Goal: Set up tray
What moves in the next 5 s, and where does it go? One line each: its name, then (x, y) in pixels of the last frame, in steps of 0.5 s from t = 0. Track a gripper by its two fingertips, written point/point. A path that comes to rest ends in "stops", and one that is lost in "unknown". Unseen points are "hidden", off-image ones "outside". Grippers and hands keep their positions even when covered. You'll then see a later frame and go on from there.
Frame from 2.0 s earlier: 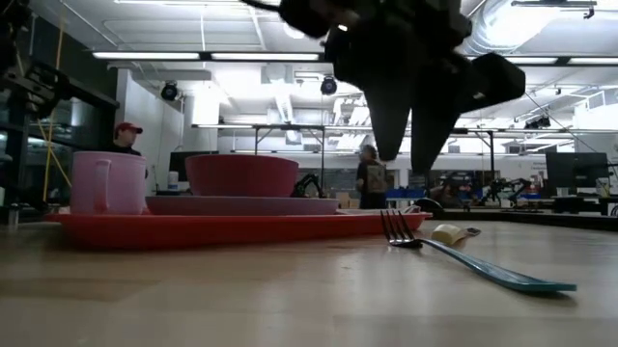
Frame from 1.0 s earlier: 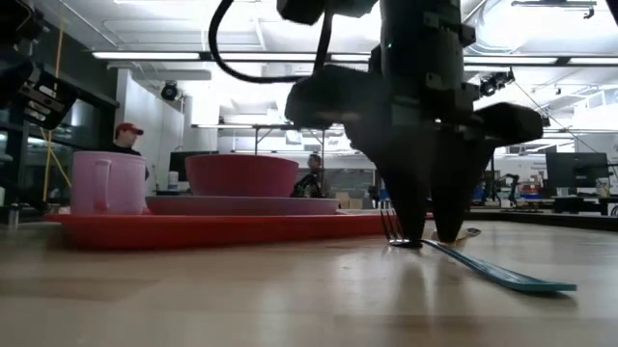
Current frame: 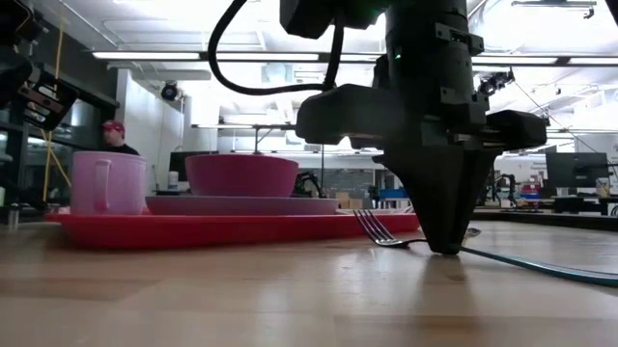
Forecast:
fork with teal handle: (488, 254) (476, 206) (464, 157) (445, 123) (399, 147) (364, 158) (351, 176) (346, 199) (347, 210) stops
robot's left gripper: outside outside outside outside (11, 80)/outside (34, 81)/(1, 62) (46, 83)/(17, 65) (50, 83)/(21, 65) stops
robot's right gripper: (437, 260)/(437, 260) (432, 235)/(432, 235) (443, 145)/(443, 145) (418, 135)/(418, 135) (388, 152)/(388, 152) (352, 156)/(352, 156) (339, 172)/(339, 172) (333, 199)/(333, 199) (338, 213)/(338, 213) (342, 216)/(342, 216) (340, 216)/(342, 216)

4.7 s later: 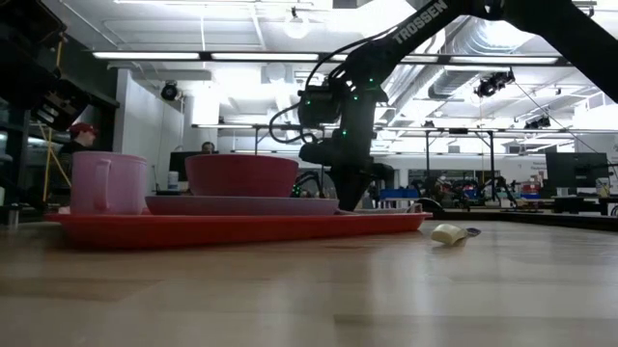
robot's left gripper: (49, 87)/(21, 69) (49, 87)/(21, 69) (45, 88)/(16, 70) outside outside outside outside outside outside outside outside
robot's right gripper: (342, 216)/(342, 216) (339, 215)/(343, 216) (338, 205)/(342, 206) (331, 157)/(333, 159) (322, 116)/(324, 117) (309, 96)/(311, 97) (329, 65)/(330, 66) (385, 22)/(386, 23) outside (465, 35)/(465, 35) (471, 58)/(471, 58)

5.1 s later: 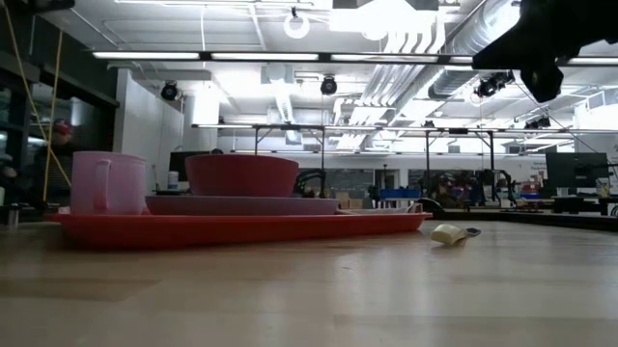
robot's right gripper: (472, 61)/(472, 61) (475, 70)/(475, 70) (480, 76)/(480, 76) (486, 73)/(486, 73) (486, 73)/(486, 73) (491, 70)/(491, 70) (491, 70)/(491, 70) (496, 85)/(496, 85) (511, 55)/(511, 55) (519, 70)/(519, 70) (507, 90)/(507, 90)

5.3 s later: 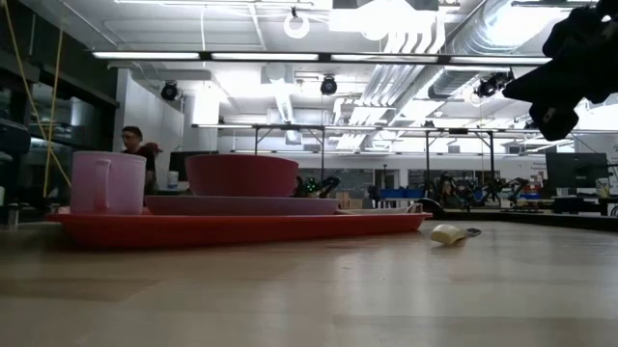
spoon with dark handle: hidden hidden hidden hidden hidden hidden (331, 71) (386, 96) (389, 114) (385, 118) (380, 121)
robot's left gripper: outside outside outside outside outside (177, 75)/(178, 75) (346, 74)/(346, 74) (402, 105)/(402, 105) (387, 117)/(388, 117) (379, 119)/(379, 119) (372, 122)/(372, 122)
robot's right gripper: (507, 91)/(507, 91) (508, 92)/(508, 92) (509, 91)/(508, 91) (508, 91)/(508, 91) (509, 90)/(509, 90) (512, 88)/(512, 88) (527, 75)/(526, 75) (535, 70)/(530, 79) (490, 71)/(485, 91) (425, 95)/(426, 114) (389, 120)/(395, 136)

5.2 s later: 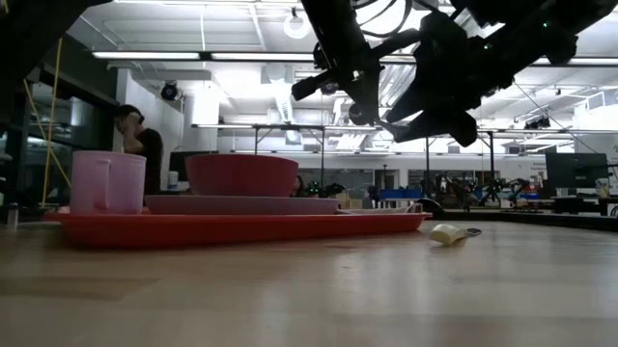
spoon with dark handle: (379, 121) (380, 120) (382, 119) (384, 120) (385, 120) (388, 119) (390, 119) (393, 119) (393, 119) (391, 121) (387, 130)
robot's left gripper: (374, 120)/(375, 120) (377, 118)/(377, 118) (381, 116)/(381, 116) (388, 113)/(388, 113) (382, 117)/(382, 117) (386, 112)/(386, 112) (387, 111)/(387, 111) (389, 111)/(389, 111) (384, 115)/(392, 110) stops
robot's right gripper: (385, 123)/(392, 138) (383, 124)/(388, 136) (384, 125)/(388, 134) (389, 132)/(392, 139) (388, 129)/(393, 137) (392, 138)/(400, 148) (394, 144)/(399, 150) (397, 148)/(397, 148) stops

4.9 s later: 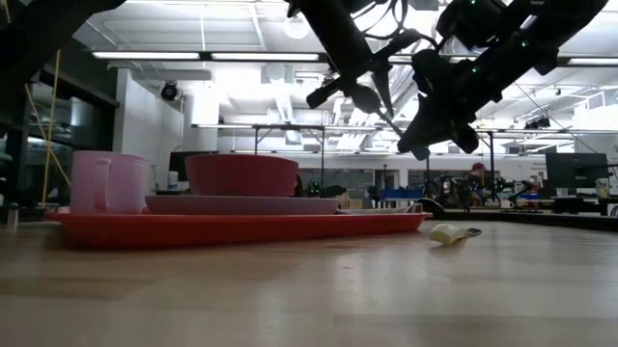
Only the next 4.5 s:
spoon with dark handle: (390, 121) (375, 164) (380, 177) (376, 158) (372, 139) (375, 133) (376, 132) (374, 132) (361, 132) (345, 131)
robot's left gripper: (382, 118)/(390, 113) (366, 126)/(387, 115) (349, 105)/(368, 95) (302, 107)/(323, 103) (254, 104)/(273, 108) (259, 96)/(274, 102) (238, 69)/(254, 75) (235, 88)/(251, 89) (235, 101)/(248, 97) (221, 108)/(232, 102)
robot's right gripper: (396, 149)/(396, 149) (396, 150)/(396, 150) (395, 153)/(395, 153) (384, 133)/(384, 133) (384, 114)/(384, 114) (391, 111)/(391, 111) (395, 111)/(395, 111) (396, 103)/(396, 103) (393, 106)/(393, 106) (367, 100)/(367, 100)

